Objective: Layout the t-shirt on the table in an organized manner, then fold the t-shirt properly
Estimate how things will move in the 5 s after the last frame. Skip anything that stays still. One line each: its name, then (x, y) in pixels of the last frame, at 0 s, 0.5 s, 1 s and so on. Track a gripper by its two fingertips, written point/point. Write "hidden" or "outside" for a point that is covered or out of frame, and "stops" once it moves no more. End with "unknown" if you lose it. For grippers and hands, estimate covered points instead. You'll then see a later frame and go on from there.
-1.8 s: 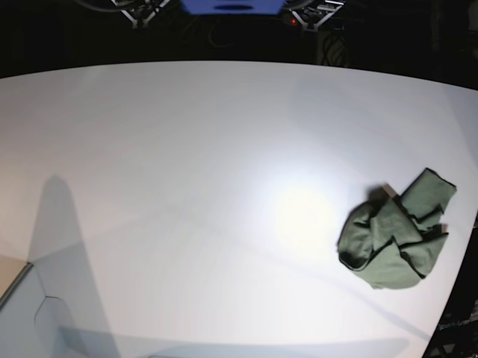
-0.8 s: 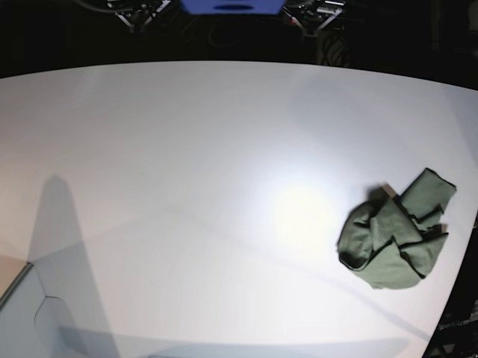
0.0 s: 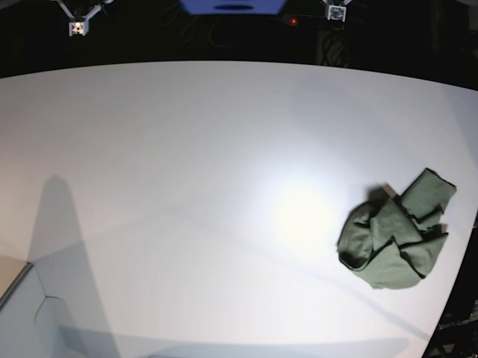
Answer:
green t-shirt: (397, 234) (397, 234) (397, 234) (397, 234) (397, 234) (397, 234) (397, 234) (396, 235) (362, 257) (296, 254) (243, 251)
robot's left gripper: (320, 7)/(320, 7) (352, 43)/(352, 43) (398, 74)/(398, 74) (412, 168)/(392, 173) (414, 233)/(393, 243) (415, 251)/(397, 263) (401, 251)/(382, 261) (387, 284)/(386, 284) outside outside (148, 285)/(122, 271)
robot's right gripper: (97, 17)/(96, 17) (43, 61)/(42, 61) (61, 121)/(61, 121) (76, 143)/(75, 143) (84, 134)/(73, 134) (67, 126)/(56, 124) (69, 125)/(58, 123) (70, 127)/(59, 125) (63, 129)/(52, 127) (41, 128)/(30, 125) (45, 125)/(35, 122)

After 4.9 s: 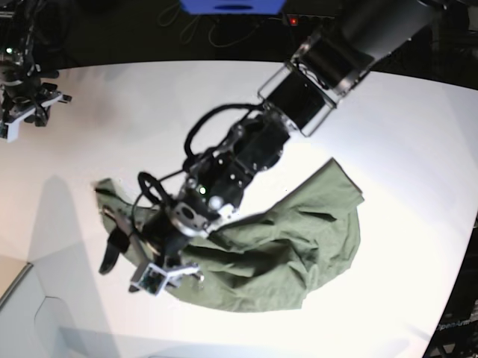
green t-shirt: (243, 251) (243, 251) (243, 251) (243, 251) (236, 253) (241, 227) (280, 188) (317, 157) stops
robot's left gripper: (130, 285)/(105, 268) (314, 246)/(293, 249) (345, 218)/(326, 224) (337, 224)/(321, 229) (318, 246)/(317, 246) (345, 176)/(344, 176) (456, 156)/(455, 157) outside (475, 138)/(460, 148) (471, 130)/(456, 140) (469, 129)/(454, 139)
robot's right gripper: (46, 125)/(35, 122) (45, 125)/(35, 122) (45, 129)/(34, 126) (47, 126)/(37, 123) (47, 126)/(37, 123) (32, 141)/(22, 137) (70, 145)/(59, 143) (125, 164)/(107, 164) (182, 182)/(153, 185) (211, 193)/(184, 195) (195, 193)/(194, 193)

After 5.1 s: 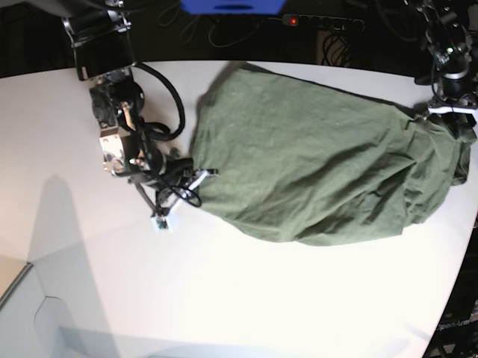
green t-shirt: (317, 157) (336, 165) (339, 149) (339, 145) (339, 145) (339, 145) (339, 145) (333, 146) (314, 153) (277, 175) (239, 198)
robot's left gripper: (468, 128)/(453, 138) (468, 127)/(453, 138) (468, 131)/(453, 141) (467, 129)/(452, 139) (467, 129)/(452, 139) (467, 128)/(452, 139) (467, 128)/(452, 138) (467, 128)/(452, 138) (465, 128)/(451, 138) (475, 143)/(459, 155) (473, 143)/(458, 155)
robot's right gripper: (195, 198)/(194, 198) (236, 166)/(235, 167) (273, 61)/(267, 72) (241, 122)/(225, 137) (221, 136)/(202, 150) (218, 144)/(216, 146) (222, 140)/(207, 151) (220, 147)/(219, 148) (181, 215)/(180, 216) (140, 324)/(138, 324) (118, 285)/(101, 286)

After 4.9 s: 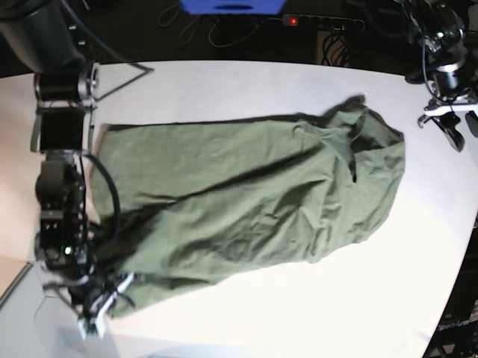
green t-shirt: (239, 198) (238, 197) (237, 197) (236, 196) (236, 196) (236, 196) (236, 195) (236, 194) (233, 193) (225, 193) (218, 194)
robot's left gripper: (473, 139)/(457, 151) (458, 189)/(444, 201) (399, 218)/(384, 227) (388, 211)/(373, 219) (387, 195)/(387, 195) (420, 169)/(408, 176) (401, 184)/(377, 195) (391, 186)/(386, 189) (407, 198)/(406, 199) (394, 182)/(393, 182) (320, 135)/(319, 135)
robot's right gripper: (113, 303)/(104, 304) (128, 240)/(102, 243) (135, 192)/(110, 196) (133, 191)/(108, 195) (133, 190)/(108, 194) (135, 189)/(109, 194) (134, 184)/(109, 188) stops

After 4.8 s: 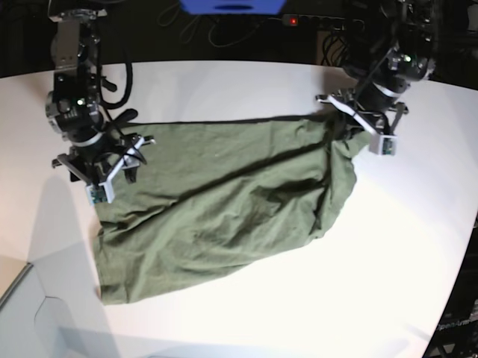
green t-shirt: (218, 194) (219, 193) (219, 192) (220, 192) (226, 193) (261, 210) (280, 228) (299, 246) (291, 254) (266, 255) (261, 255)
robot's left gripper: (333, 138)/(332, 138) (320, 148)/(317, 147) (368, 176)/(336, 178) (367, 195)/(341, 208) (334, 201)/(332, 201) (427, 271)/(425, 272) outside outside (219, 295)/(190, 291) (334, 263)/(306, 265) (414, 189)/(392, 199)
robot's right gripper: (132, 182)/(107, 187) (133, 182)/(108, 187) (134, 182)/(109, 187) (135, 182)/(109, 187) (134, 182)/(109, 187) (133, 182)/(108, 187) (130, 181)/(105, 186) (108, 165)/(83, 168) (101, 156)/(77, 157) (103, 161)/(78, 163) (159, 200)/(128, 209)

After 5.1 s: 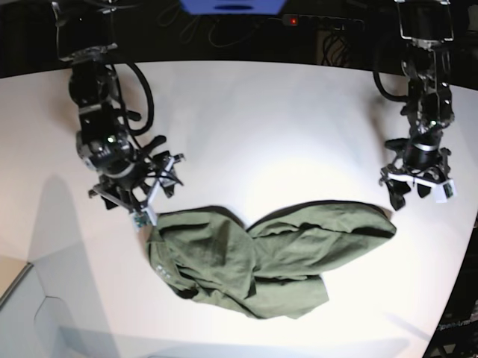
green t-shirt: (261, 255) (261, 255) (261, 255) (243, 247) (225, 238) (224, 233) (222, 228) (218, 233) (223, 261) (218, 286) (194, 285)
robot's left gripper: (418, 202)/(396, 212) (419, 198)/(398, 209) (418, 178)/(396, 188) (417, 176)/(395, 186) (431, 182)/(410, 194) (397, 211)/(375, 222) (378, 219)/(357, 230) (379, 244)/(377, 245) (430, 309)/(429, 310) outside outside
robot's right gripper: (171, 196)/(141, 207) (217, 204)/(191, 219) (215, 220)/(198, 228) (153, 276)/(151, 276) (75, 235)/(74, 235) (82, 202)/(80, 202) (81, 194)/(80, 194) (59, 206)/(57, 206) (37, 273)/(35, 272) outside outside

